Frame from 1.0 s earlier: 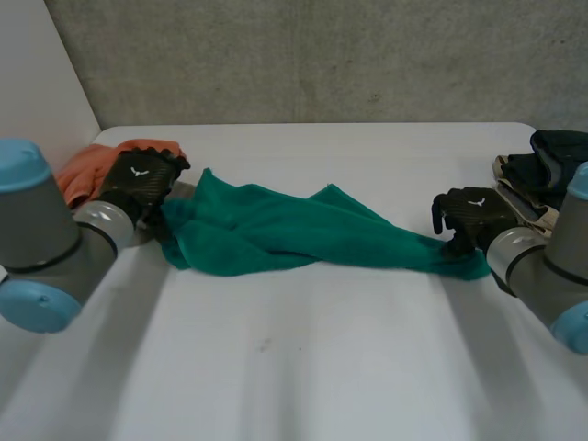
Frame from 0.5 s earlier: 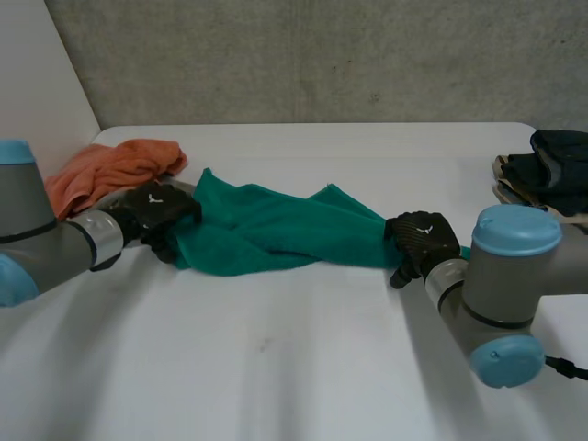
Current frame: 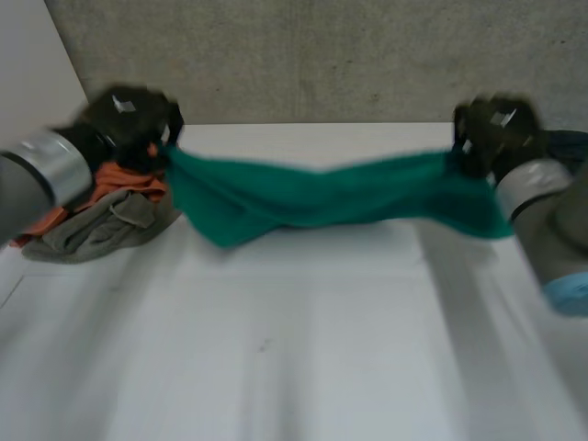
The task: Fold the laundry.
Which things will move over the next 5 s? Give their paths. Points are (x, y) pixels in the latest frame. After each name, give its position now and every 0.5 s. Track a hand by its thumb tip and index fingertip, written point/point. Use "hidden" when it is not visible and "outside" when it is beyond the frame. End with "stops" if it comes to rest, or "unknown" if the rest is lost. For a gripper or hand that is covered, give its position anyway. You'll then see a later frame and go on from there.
green towel: (326, 198) (311, 234) (310, 219) (313, 225) (317, 241) (313, 231) (309, 221) (308, 220) (308, 221) (311, 232) (322, 287)
left robot hand: (163, 164)/(172, 144) (215, 179)/(225, 157) (249, 143)/(256, 119) (240, 159)/(248, 137) (221, 190)/(232, 173) (204, 215)/(219, 178) (187, 239)/(205, 183) (172, 259)/(201, 215) (186, 252)/(213, 222) (171, 261)/(199, 237) (121, 349)/(169, 319)
right robot hand: (464, 170)/(456, 156) (400, 155)/(396, 87) (372, 289)/(365, 207) (393, 262)/(383, 208) (424, 186)/(411, 168) (435, 223)/(419, 200) (445, 260)/(427, 232) (447, 268)/(430, 240) (448, 269)/(431, 242) (460, 276)/(442, 251) (487, 323)/(467, 308)

